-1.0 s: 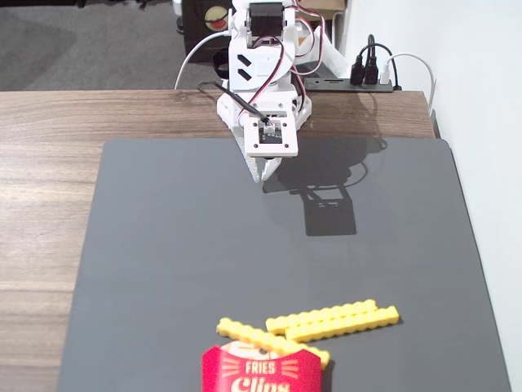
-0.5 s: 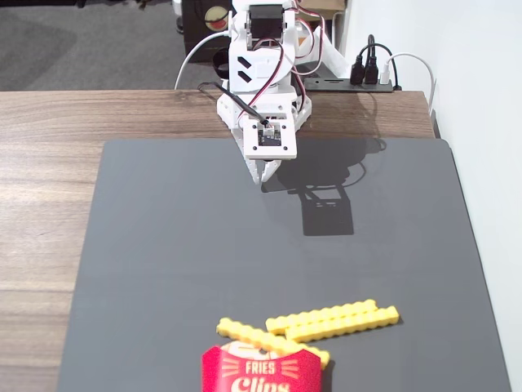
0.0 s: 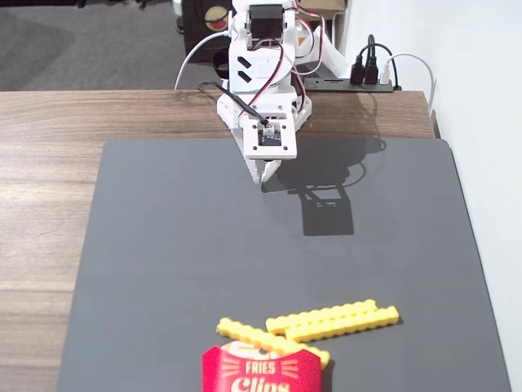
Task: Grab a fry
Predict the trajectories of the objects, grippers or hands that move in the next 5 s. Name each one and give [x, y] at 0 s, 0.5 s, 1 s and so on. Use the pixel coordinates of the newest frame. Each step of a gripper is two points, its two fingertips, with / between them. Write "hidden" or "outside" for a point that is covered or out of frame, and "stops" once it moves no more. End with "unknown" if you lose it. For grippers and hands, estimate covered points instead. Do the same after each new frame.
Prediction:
yellow crinkle fry: [321, 316] [321, 316] [321, 316] [321, 316] [321, 316] [321, 316] [321, 316] [321, 316] [321, 314] [320, 309] [319, 306]
gripper: [258, 180]/[258, 180] [260, 180]/[261, 180] [267, 167]/[268, 167] [276, 178]/[276, 178] [286, 206]/[287, 206] [317, 236]/[317, 236] [323, 270]/[335, 279] [328, 311]/[347, 325] [331, 323]/[350, 338] [334, 329]/[353, 345] [355, 322]/[375, 337]

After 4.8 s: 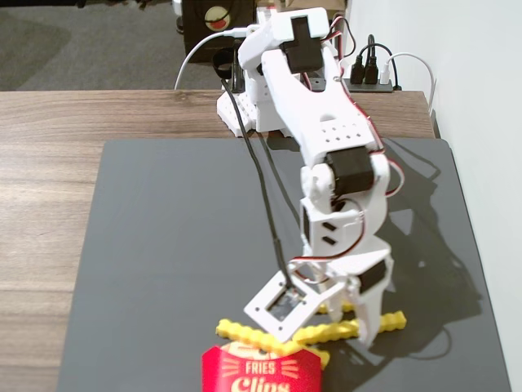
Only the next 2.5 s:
yellow crinkle fry: [349, 329] [347, 326] [339, 312] [330, 296] [281, 252] [256, 183]
yellow crinkle fry: [320, 307] [319, 304] [315, 298] [309, 291] stops
yellow crinkle fry: [273, 343] [273, 343] [292, 362] [316, 385] stops
red fries carton: [261, 374] [261, 374] [260, 379] [258, 385] stops
gripper: [341, 326]/[360, 341] [364, 322]/[384, 336] [364, 320]/[368, 324] [335, 287]/[341, 290] [285, 236]/[291, 238] [255, 175]/[262, 175]

